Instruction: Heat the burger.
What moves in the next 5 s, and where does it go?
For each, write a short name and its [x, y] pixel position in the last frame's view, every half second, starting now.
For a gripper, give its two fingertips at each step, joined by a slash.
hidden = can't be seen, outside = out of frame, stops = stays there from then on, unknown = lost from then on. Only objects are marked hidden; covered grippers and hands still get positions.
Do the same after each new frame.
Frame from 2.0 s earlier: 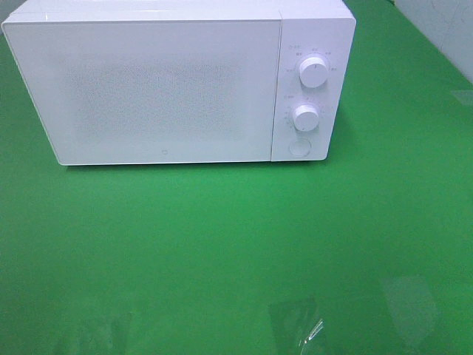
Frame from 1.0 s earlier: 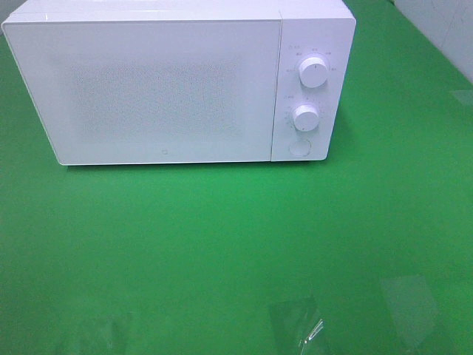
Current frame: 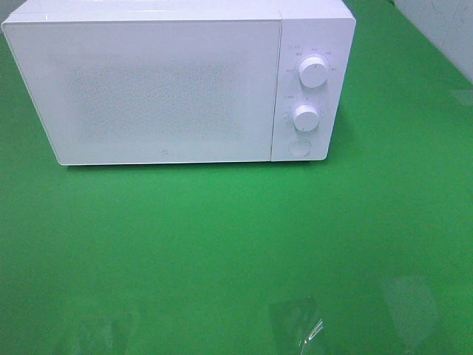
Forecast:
right gripper: outside outside outside outside [443, 76]/[444, 80] [427, 109]/[428, 114] [360, 133]/[360, 138] [337, 135]/[337, 139] [336, 152]/[336, 157] [329, 164]/[330, 169] [314, 156]/[315, 160]

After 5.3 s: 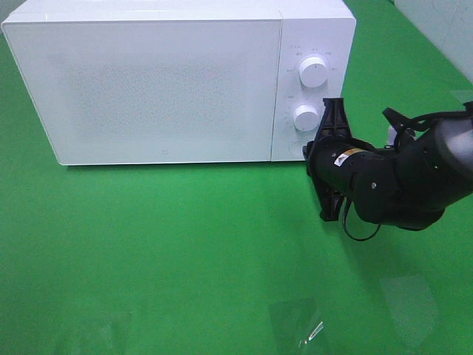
white microwave door: [148, 92] [148, 92] [148, 92] [148, 93] [144, 103] [121, 143] [88, 164] [86, 166] stops
right gripper: [305, 149]/[306, 152] [298, 146]/[299, 150] [297, 146]/[298, 149] [297, 145]/[298, 149] [295, 144]/[296, 148] [293, 145]/[294, 149] [297, 143]/[298, 147] [300, 140]/[301, 144] [303, 137]/[303, 142] [302, 123]/[298, 139] [308, 101]/[302, 150]

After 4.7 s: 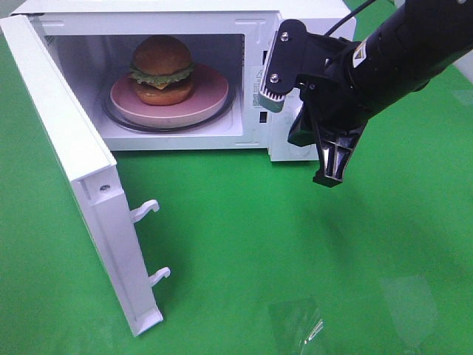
pink plate: [169, 95] [169, 95] [169, 95] [169, 95] [169, 95] [169, 95] [169, 95] [168, 95] [179, 92] [181, 92] [178, 103]
burger with lettuce and cheese: [162, 70] [162, 70] [162, 70] [162, 70] [162, 70] [162, 70] [162, 70] [161, 70] [176, 68] [179, 67] [171, 75]
right gripper: [299, 114]/[292, 138] [305, 97]/[300, 153] [267, 93]/[266, 147] [229, 89]/[232, 141] [206, 88]/[210, 137] [189, 88]/[192, 134] [181, 92]/[185, 131] [177, 108]/[179, 127] [181, 110]/[182, 120] [186, 110]/[187, 119] [199, 116]/[201, 124]

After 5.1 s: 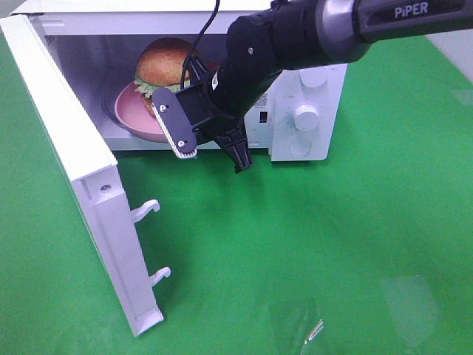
pink plate: [177, 106] [176, 109] [187, 118] [208, 132] [254, 142] [318, 150] [383, 157] [430, 148] [462, 152] [472, 166] hidden
burger with lettuce and cheese: [169, 78] [165, 81] [172, 90] [187, 103] [235, 110] [306, 113] [377, 116] [432, 111] [472, 117] hidden hidden
right gripper: [203, 118]/[205, 126] [212, 119]/[215, 127] [231, 128]/[234, 137] [257, 142]/[261, 151] [309, 153]/[313, 162] [379, 162]/[381, 172] [448, 171]/[450, 181] [472, 159]/[472, 169] [472, 172]/[472, 182] [472, 186]/[472, 195] [472, 184]/[472, 193]

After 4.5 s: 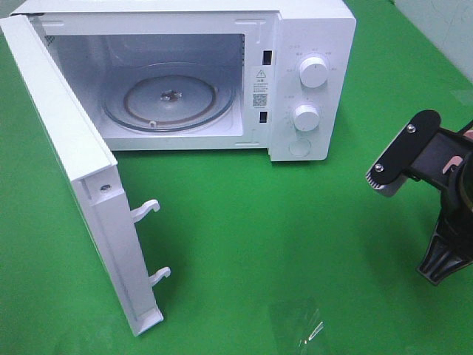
right gripper: [472, 186]/[472, 195] [472, 184]/[472, 193] [472, 181]/[472, 190] [472, 189]/[472, 197] [472, 207]/[472, 216] [472, 226]/[472, 234] [472, 192]/[472, 231] outside outside outside outside

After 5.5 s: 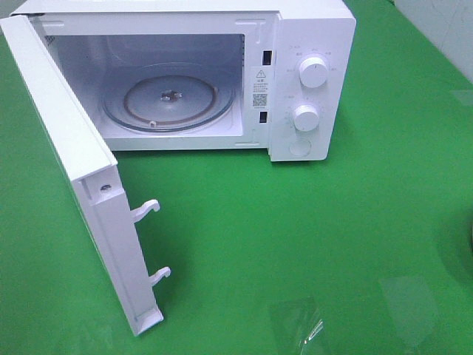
white microwave door: [84, 168] [84, 168] [84, 168] [84, 168] [84, 168] [84, 168] [84, 168] [84, 168] [110, 149] [135, 127] [148, 95]
left gripper: outside outside outside outside outside outside outside outside outside [77, 118]/[90, 151] [112, 106]/[125, 138]

